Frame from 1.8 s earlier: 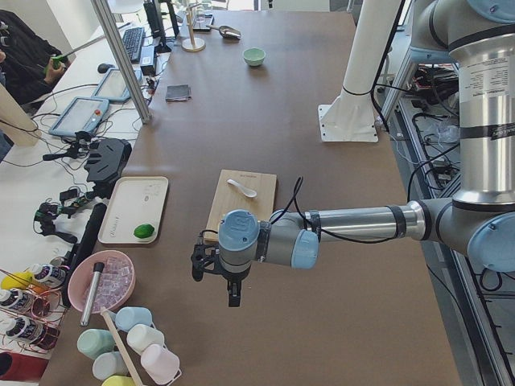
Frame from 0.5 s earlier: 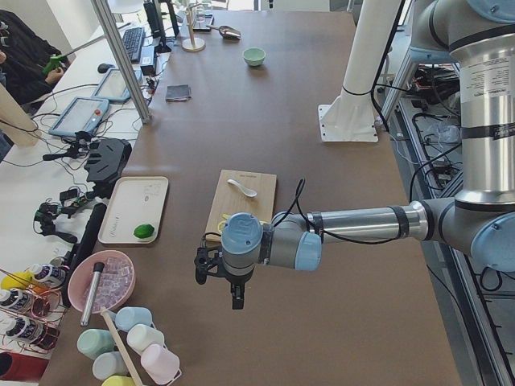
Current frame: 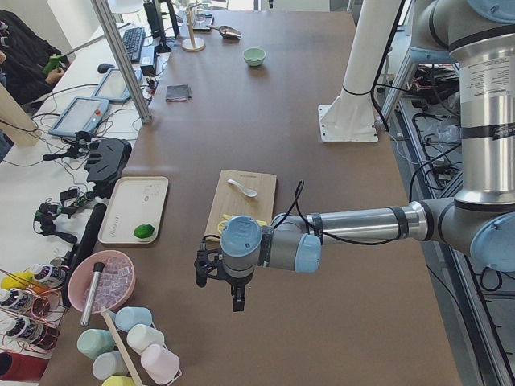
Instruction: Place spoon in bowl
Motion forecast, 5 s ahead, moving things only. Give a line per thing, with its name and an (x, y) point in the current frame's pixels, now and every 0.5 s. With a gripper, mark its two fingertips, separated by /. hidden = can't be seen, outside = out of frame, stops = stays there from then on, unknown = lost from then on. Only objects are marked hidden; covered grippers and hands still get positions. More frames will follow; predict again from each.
robot's right gripper: (271, 8)/(269, 1) (270, 7)/(268, 1) (270, 8)/(268, 1) (268, 10)/(266, 3) (263, 16)/(261, 10) (257, 24)/(256, 18) (258, 36)/(256, 31) (256, 43)/(254, 38) (254, 47)/(253, 42) (258, 54)/(257, 48) (258, 56)/(257, 50)

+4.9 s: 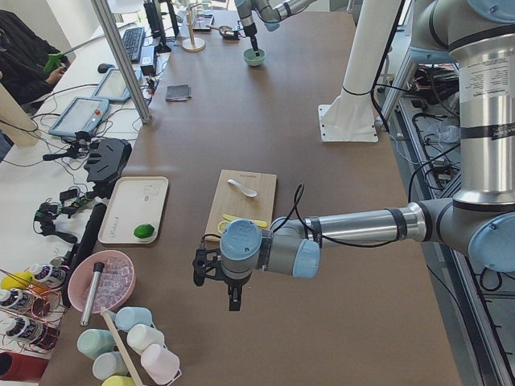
green bowl: (254, 56) (256, 53) (256, 50) (251, 55) (249, 70) (247, 85) (250, 101) (247, 112) (247, 116) stops
robot's left gripper: (234, 303)/(235, 272) (233, 302)/(234, 271) (234, 302)/(235, 272) (235, 301)/(236, 270) (233, 285)/(236, 255) (227, 261)/(232, 235) (226, 243)/(229, 218) (226, 238)/(229, 213) (225, 236)/(229, 212) (223, 220)/(228, 197) (228, 197)/(236, 178)
robot's right gripper: (258, 56)/(257, 50) (258, 55)/(258, 54) (259, 47)/(259, 47) (253, 53)/(253, 53) (250, 69)/(250, 69) (251, 83)/(251, 83) (254, 100)/(255, 99) (252, 109)/(253, 109) (254, 113)/(254, 113) (249, 112)/(253, 107) (242, 100)/(248, 94)

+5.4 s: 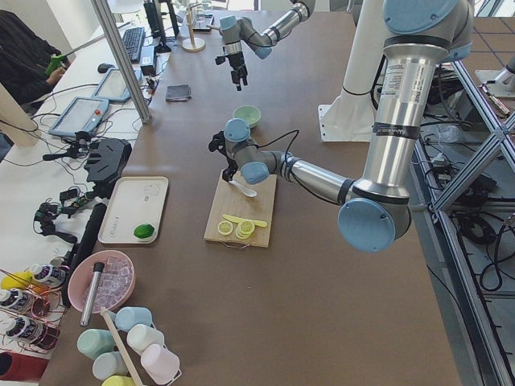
white spoon: (243, 189) (243, 189) (243, 189) (243, 189) (243, 189) (243, 189) (243, 189) (243, 186) (245, 177) (244, 165) (240, 150)
robot's left gripper: (230, 180)/(243, 164) (227, 181)/(242, 169) (227, 186)/(242, 174) (229, 190)/(244, 177) (232, 191)/(246, 178) (235, 190)/(247, 180) (238, 190)/(247, 182) (241, 188)/(245, 185) (247, 179)/(248, 178) (246, 167)/(247, 166) (244, 143)/(245, 142)
robot's right gripper: (240, 92)/(246, 86) (239, 85)/(244, 80) (239, 82)/(243, 76) (240, 82)/(244, 77) (240, 84)/(245, 78) (241, 84)/(245, 78) (241, 84)/(245, 78) (241, 84)/(245, 78) (240, 83)/(244, 77) (238, 80)/(243, 75) (238, 78)/(243, 73)

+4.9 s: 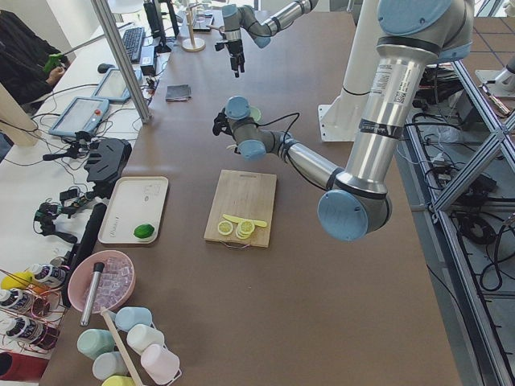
white spoon: (240, 150) hidden hidden (232, 111) (236, 115) (241, 119) hidden hidden hidden hidden (242, 120)
robot's left gripper: (244, 149)/(244, 148) (254, 123)/(254, 122) (248, 110)/(248, 109) (232, 108)/(232, 107) (235, 113)/(235, 111) (240, 113)/(240, 112) (242, 121)/(240, 104) (230, 128)/(227, 109) (208, 141)/(210, 123) (210, 176)/(213, 159) (217, 234)/(222, 212)
robot's right gripper: (238, 78)/(243, 73) (239, 76)/(244, 71) (241, 74)/(246, 69) (242, 75)/(246, 70) (241, 75)/(246, 70) (241, 74)/(246, 69) (241, 74)/(245, 69) (237, 66)/(241, 62) (238, 53)/(238, 44) (246, 37)/(243, 28) (259, 22)/(256, 14)

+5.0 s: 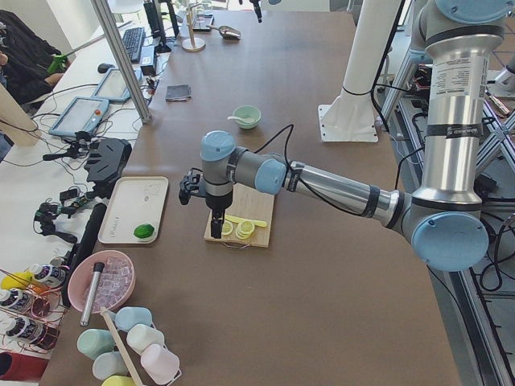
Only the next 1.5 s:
robot's left gripper: (218, 237)/(222, 214) (224, 262)/(226, 233) (224, 268)/(227, 240) (226, 271)/(228, 242)
robot's right gripper: (260, 22)/(257, 13) (267, 16)/(264, 8) (266, 12)/(264, 4) (266, 8)/(264, 1)

